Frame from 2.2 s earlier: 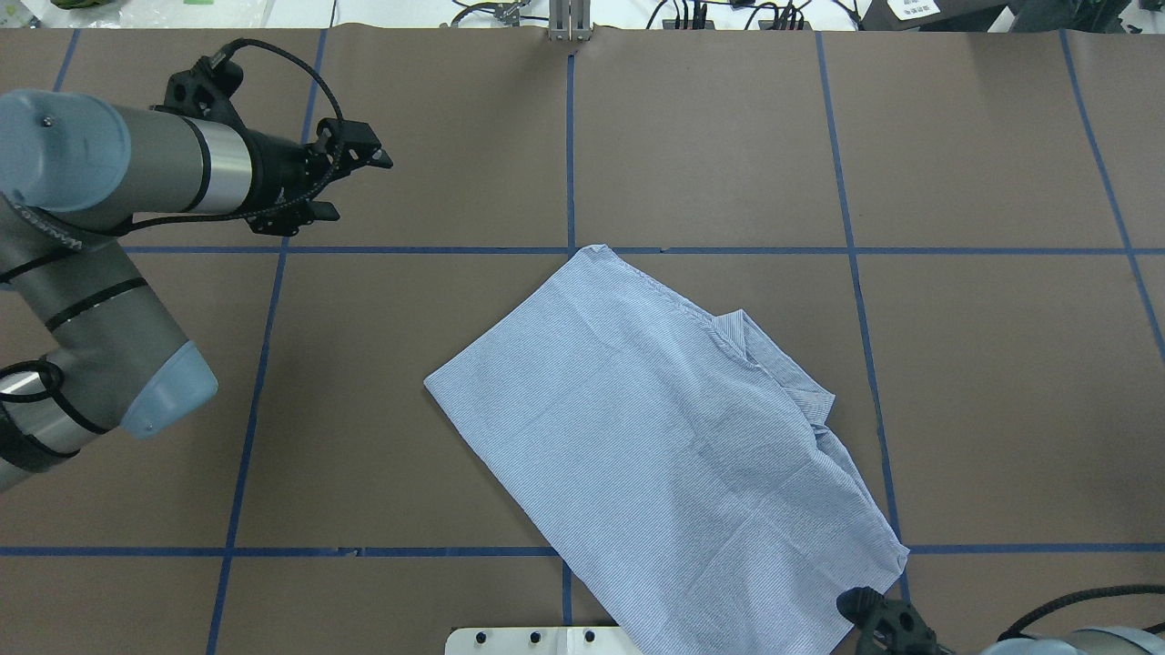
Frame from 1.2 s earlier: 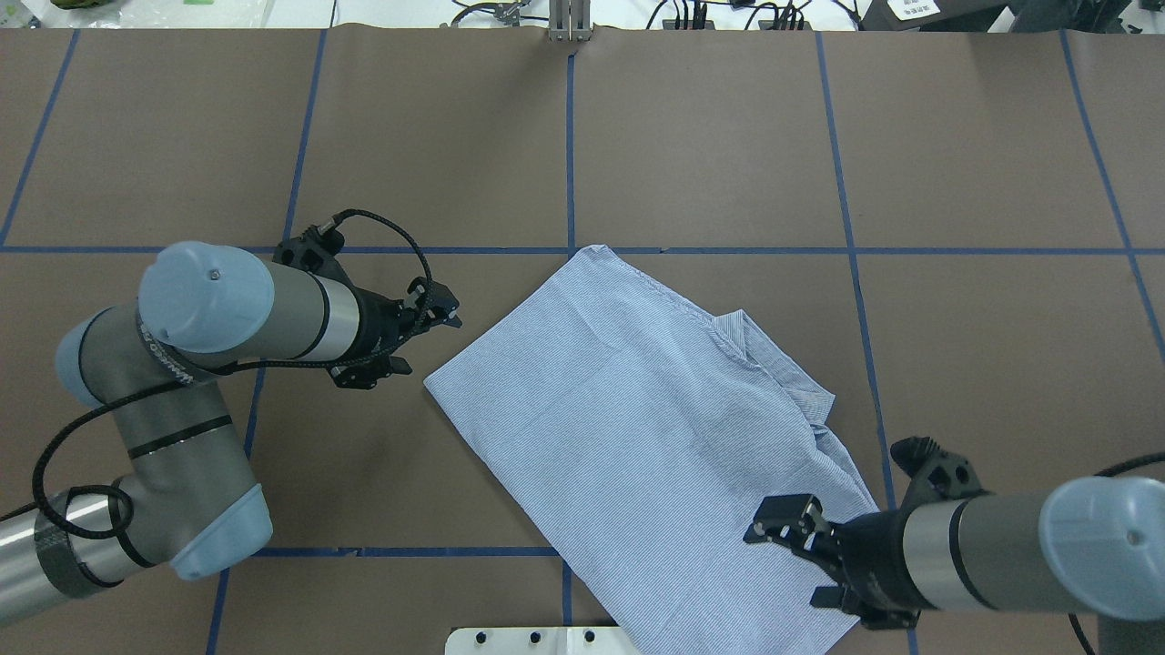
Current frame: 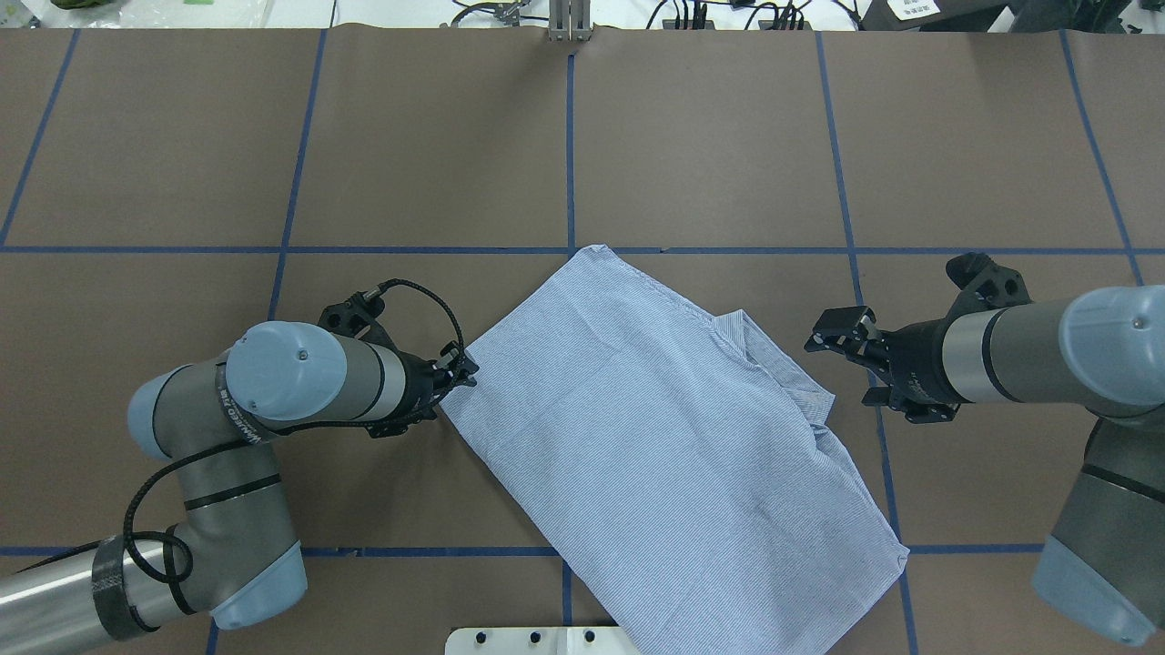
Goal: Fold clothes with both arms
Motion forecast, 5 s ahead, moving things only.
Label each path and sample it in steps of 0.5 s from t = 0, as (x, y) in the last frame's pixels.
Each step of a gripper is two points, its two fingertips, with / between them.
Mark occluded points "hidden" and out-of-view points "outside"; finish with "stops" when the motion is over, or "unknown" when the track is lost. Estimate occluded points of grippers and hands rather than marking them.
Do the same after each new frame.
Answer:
light blue striped shirt: (663, 458) (663, 457) (637, 432) (612, 395) (588, 358) stops
robot's left gripper: (435, 410)/(472, 380) (444, 388)/(453, 381) (437, 307)/(438, 307) (456, 174)/(456, 174) (444, 158)/(471, 138) (384, 194)/(419, 168) (377, 200)/(411, 173) stops
robot's right gripper: (810, 345)/(863, 394) (809, 345)/(862, 393) (806, 344)/(859, 393) (793, 339)/(846, 387) (762, 361)/(815, 407) (714, 443)/(766, 488) (696, 493)/(744, 542) (689, 511)/(728, 564) (694, 497)/(728, 545) (690, 493)/(721, 536) (699, 511)/(702, 515)

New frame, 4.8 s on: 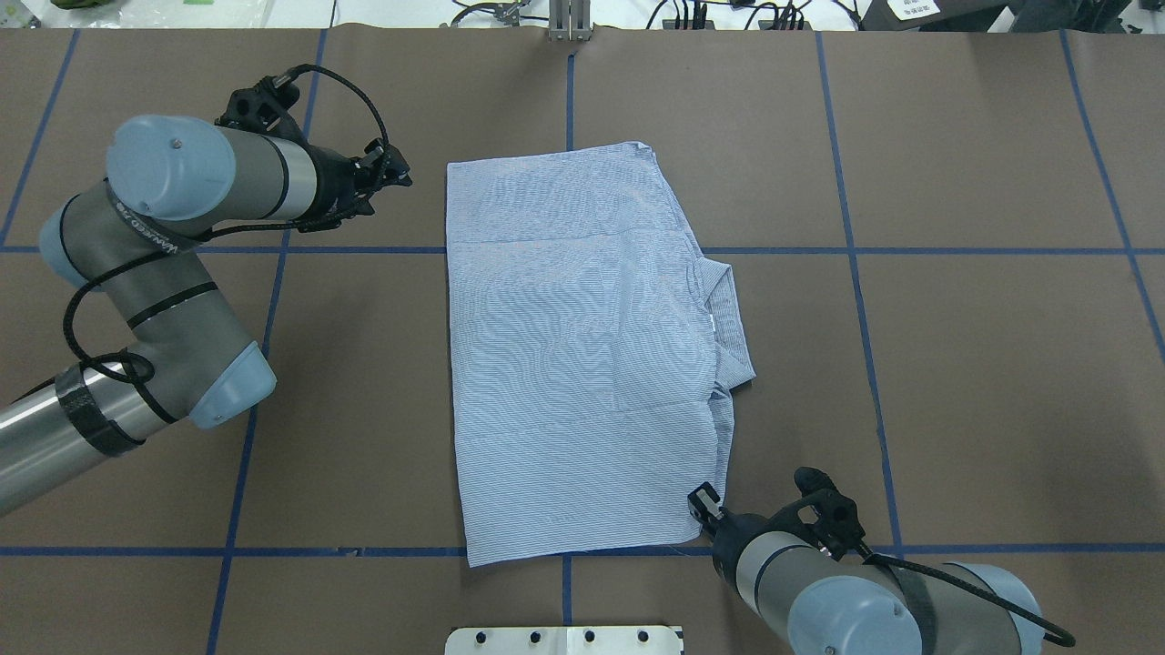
light blue striped shirt: (586, 355) (586, 355) (586, 358) (587, 362) (588, 364) (588, 364) (588, 364) (588, 364) (588, 364) (588, 366) (588, 320)
robot's left gripper: (373, 205)/(407, 179) (380, 216)/(413, 187) (411, 362)/(441, 328) (440, 502)/(470, 465) (442, 557)/(471, 522) (451, 574)/(474, 548) (454, 582)/(476, 557) (461, 564)/(467, 557) (466, 551)/(466, 550) (473, 535)/(473, 534) (457, 421)/(457, 420)
robot's right gripper: (696, 506)/(706, 521) (700, 510)/(701, 511) (699, 520)/(700, 521) (697, 526)/(698, 528) (696, 528)/(697, 530) (696, 528)/(697, 530) (696, 528)/(697, 530) (695, 527)/(697, 529) (696, 527)/(697, 529) (694, 513)/(695, 515) (718, 430)/(719, 433)

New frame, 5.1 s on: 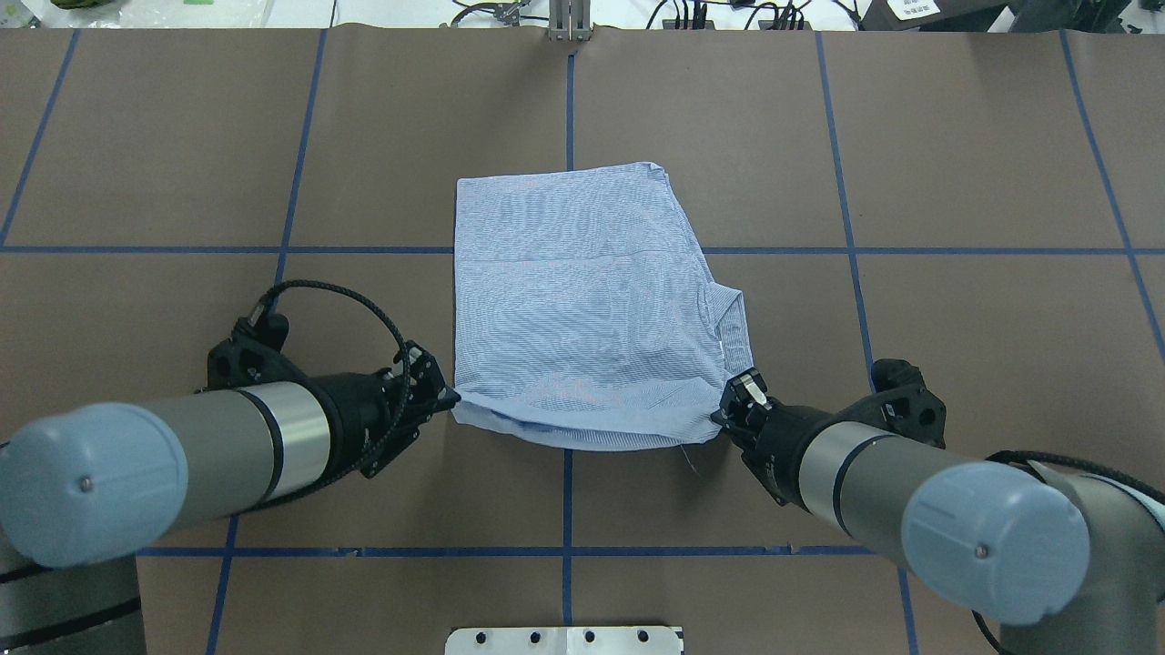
light blue striped shirt: (588, 311) (585, 292) (584, 282) (581, 269) (581, 246) (583, 230) (584, 223) stops
robot's left gripper: (452, 391)/(452, 391) (454, 280)/(454, 280) (466, 222)/(466, 221) (465, 190)/(465, 189) (463, 168)/(463, 168) (466, 147)/(467, 146) (424, 113)/(449, 83) (392, 127)/(422, 103) (294, 167)/(330, 158) (132, 189)/(169, 197) outside/(7, 217)
robot's right gripper: (717, 411)/(718, 414) (702, 307)/(703, 309) (688, 244)/(689, 246) (666, 203)/(667, 205) (660, 168)/(661, 170) (660, 150)/(661, 152) (658, 92)/(685, 126) (701, 84)/(747, 127) (855, 116)/(910, 150) (1040, 188)/(1100, 206) outside

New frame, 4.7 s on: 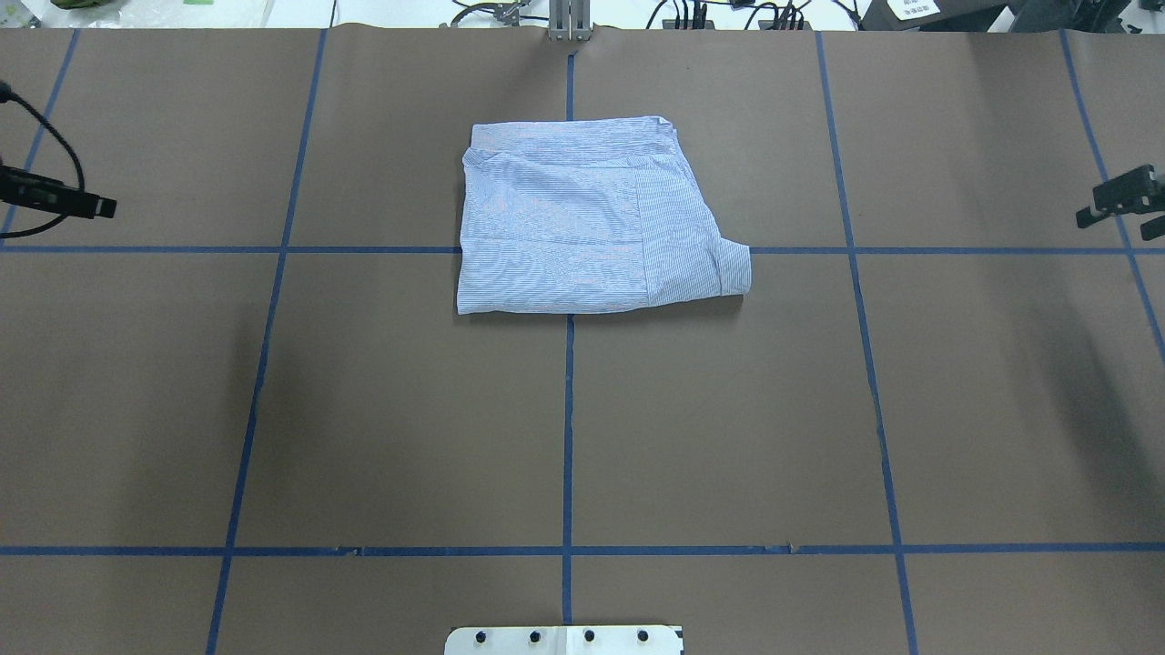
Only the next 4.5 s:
robot's left gripper: (72, 198)/(109, 210) outside outside outside stops
robot's right gripper: (1084, 223)/(1144, 233) outside outside outside outside outside outside outside outside outside

